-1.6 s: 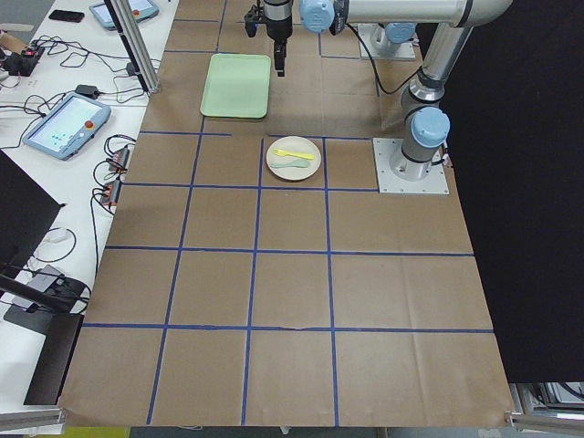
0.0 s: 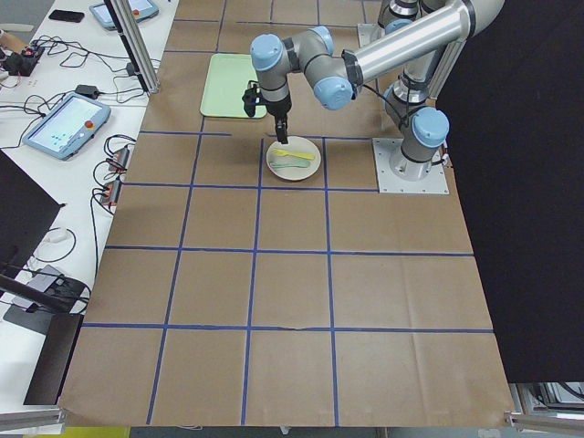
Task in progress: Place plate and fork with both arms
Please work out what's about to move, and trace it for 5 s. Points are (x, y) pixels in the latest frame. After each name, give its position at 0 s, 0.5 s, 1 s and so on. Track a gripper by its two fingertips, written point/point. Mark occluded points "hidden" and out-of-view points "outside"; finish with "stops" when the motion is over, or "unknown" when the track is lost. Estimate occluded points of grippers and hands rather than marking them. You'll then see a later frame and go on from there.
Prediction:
round white plate: (294, 158) (294, 158) (294, 158) (294, 158) (294, 158) (293, 158) (293, 158) (287, 152) (280, 145) hidden hidden
yellow plastic fork: (294, 154) (294, 154) (294, 154) (294, 154) (294, 154) (294, 154) (294, 154) (288, 148) (280, 140) hidden hidden
pale green spoon: (292, 164) (292, 164) (292, 164) (292, 164) (292, 164) (292, 164) (292, 163) (286, 157) (278, 150) hidden hidden
robot's left gripper: (286, 143)/(285, 121) (284, 174)/(288, 152) (288, 189)/(293, 167) (291, 190)/(294, 170) (292, 183)/(293, 176) (291, 180)/(291, 176) (290, 179)/(290, 177) (288, 176)/(288, 175) (281, 170)/(281, 169) (264, 147)/(264, 147) (245, 125)/(245, 124)

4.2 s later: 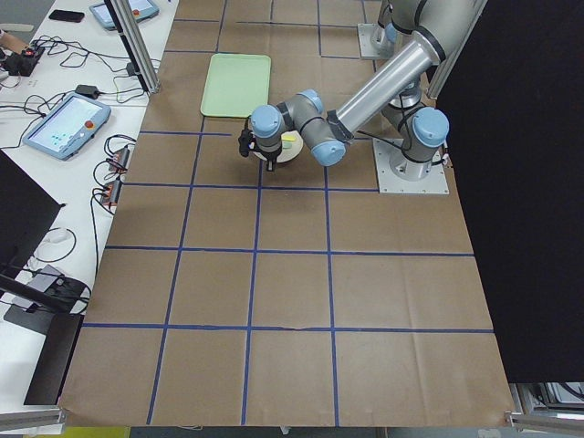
round white plate: (276, 141) hidden hidden hidden (233, 84) stops
yellow plastic fork: (276, 137) hidden hidden hidden hidden hidden hidden hidden (233, 81) stops
pale green spoon: (275, 146) hidden hidden hidden hidden hidden hidden hidden (230, 89) stops
robot's left gripper: (275, 163)/(275, 162) (255, 137)/(255, 136) (238, 115)/(238, 114) (232, 103)/(232, 103) (230, 101)/(230, 101) (229, 100)/(230, 99) (227, 98)/(227, 96) (226, 97)/(227, 90) (235, 83)/(239, 64) (261, 60)/(266, 42) (282, 56)/(291, 38)

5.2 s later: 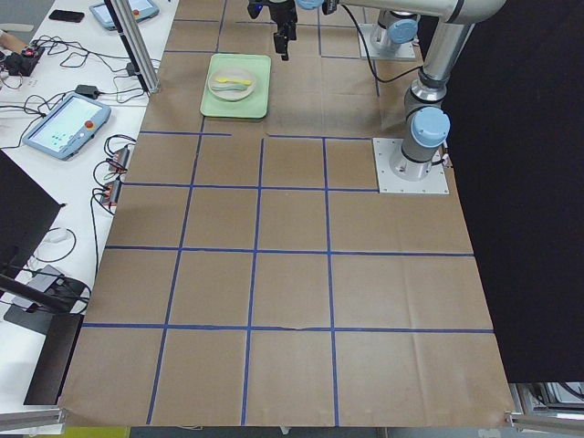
robot's left gripper: (286, 60)/(294, 41) (287, 67)/(291, 48) (286, 69)/(289, 51) (281, 73)/(283, 55) (279, 77)/(281, 58) (278, 77)/(280, 58) (274, 83)/(277, 64) stops
robot's right gripper: outside (255, 24)/(258, 11) (242, 47)/(245, 33) (238, 62)/(241, 49) (236, 71)/(238, 63) (237, 74)/(238, 68) (236, 79)/(238, 74) (235, 84)/(236, 79) stops

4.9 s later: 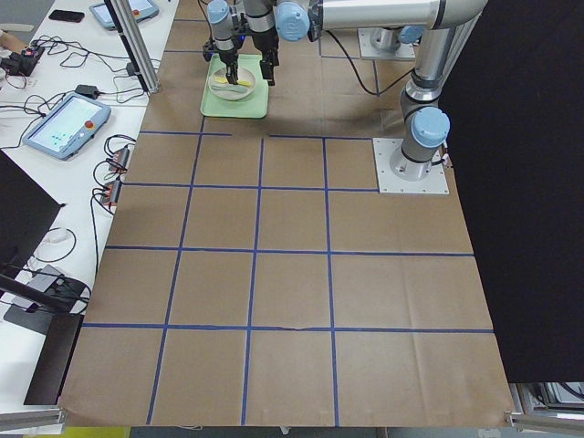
yellow plastic fork: (232, 81) (231, 81) (230, 80) (230, 76) (231, 65) (233, 64) stops
robot's right gripper: (236, 85)/(237, 80) (235, 84)/(236, 81) (235, 83)/(236, 81) (234, 78)/(235, 76) (235, 67)/(236, 64) (232, 55)/(233, 52) (240, 59)/(240, 57) (239, 58)/(239, 58) (236, 50)/(237, 44) (243, 21)/(244, 7) (265, 1)/outside

